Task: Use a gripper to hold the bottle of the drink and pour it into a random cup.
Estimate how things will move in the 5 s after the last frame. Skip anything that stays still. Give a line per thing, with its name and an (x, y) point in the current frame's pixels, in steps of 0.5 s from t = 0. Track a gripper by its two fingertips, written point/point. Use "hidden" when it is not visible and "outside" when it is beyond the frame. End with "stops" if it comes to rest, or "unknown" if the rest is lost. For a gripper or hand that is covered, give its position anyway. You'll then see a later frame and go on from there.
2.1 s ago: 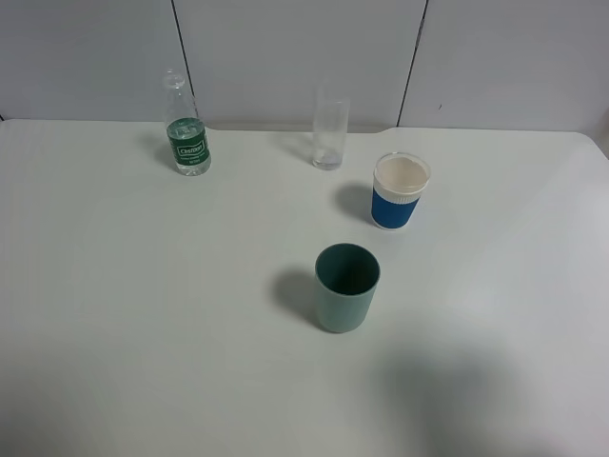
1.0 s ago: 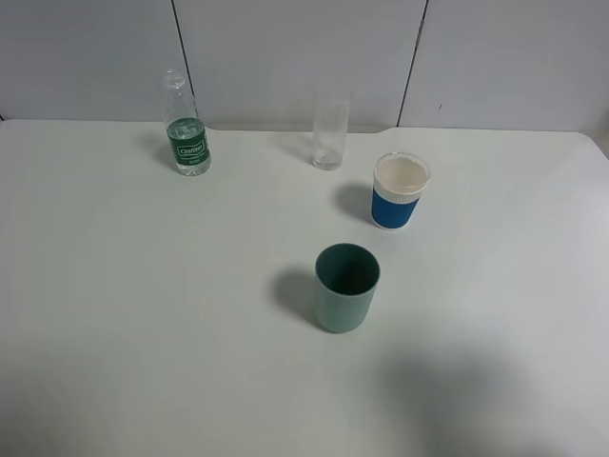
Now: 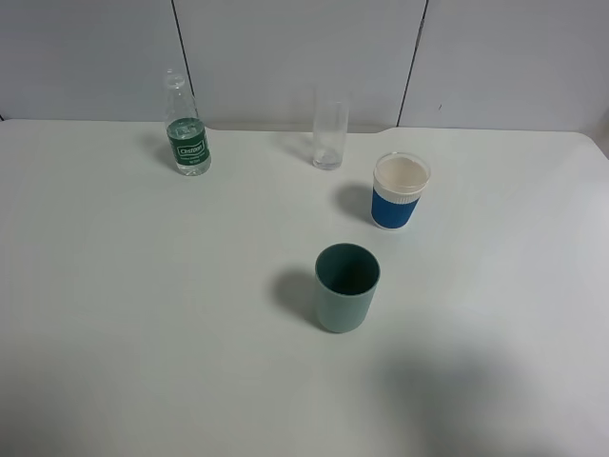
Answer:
black robot gripper: outside outside outside outside outside (0, 169)/(30, 194) (44, 163)/(75, 186) (90, 161)/(120, 181) (118, 157)/(147, 175) (139, 150)/(167, 167) (160, 143)/(188, 159)

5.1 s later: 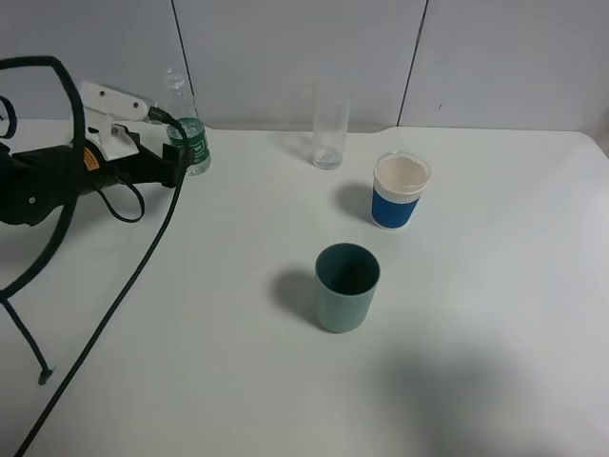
clear plastic bottle with green label: (187, 129) (187, 129) (187, 129) (187, 129) (187, 129) (186, 127) (186, 122) (186, 117) (193, 108) (202, 106) (208, 112)
black robot gripper: (166, 141)/(193, 157) (174, 134)/(202, 149) (182, 127)/(210, 141) (189, 122)/(218, 135) (190, 122)/(220, 134) (182, 121)/(217, 131) (179, 115)/(216, 125) (176, 110)/(214, 120) (181, 99)/(220, 114) (190, 94)/(229, 114) (196, 98)/(234, 121)

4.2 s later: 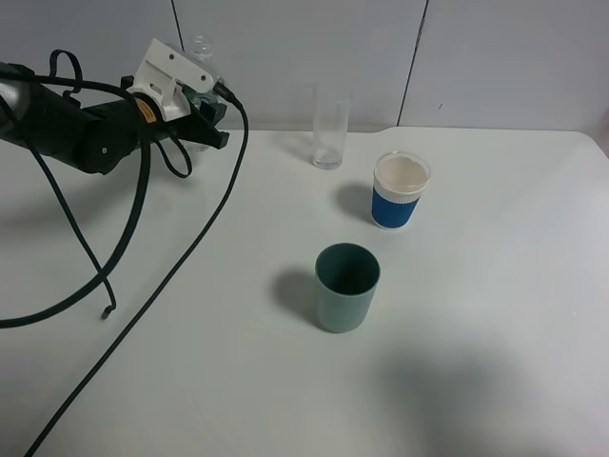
clear plastic bottle with green label: (198, 103) (204, 108) (211, 114) (218, 120) (228, 131) (244, 122) (264, 125) (293, 131) (306, 136) (311, 142) (325, 143)
black robot gripper: (187, 92)/(226, 110) (192, 96)/(231, 117) (198, 99)/(236, 124) (204, 103)/(241, 130) (215, 113)/(250, 145) (233, 106)/(267, 139) (254, 108)/(287, 144) (283, 113)/(313, 151) (296, 117)/(324, 158) (302, 122)/(329, 164) (315, 110)/(344, 168)

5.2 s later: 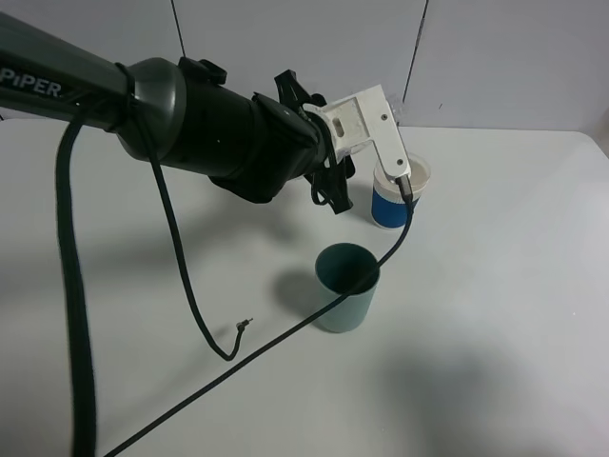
clear plastic bottle with green label: (333, 142) (340, 141) (346, 140) (337, 141) (316, 144) (303, 151) (290, 156) (279, 160) (280, 167) (284, 168) (291, 172)
black robot gripper: (322, 100)/(352, 169) (329, 98)/(356, 168) (336, 96)/(360, 167) (329, 100)/(350, 170) (322, 108)/(328, 172) (317, 116)/(315, 177) (303, 124)/(302, 180) (293, 130)/(291, 184) (294, 135)/(288, 189) (300, 134)/(290, 189) (307, 140)/(293, 193)

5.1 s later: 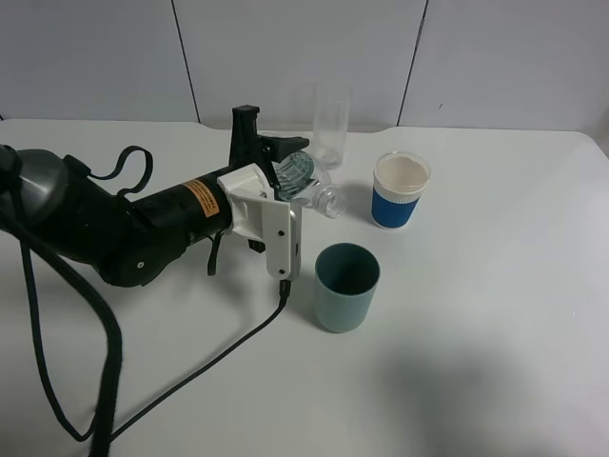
black robot gripper: (309, 142)/(294, 194) (305, 143)/(289, 195) (303, 148)/(285, 199) (307, 154)/(285, 203) (304, 152)/(282, 202) (303, 152)/(280, 201) (304, 152)/(280, 200) (307, 151)/(280, 199) (308, 151)/(278, 197) stops

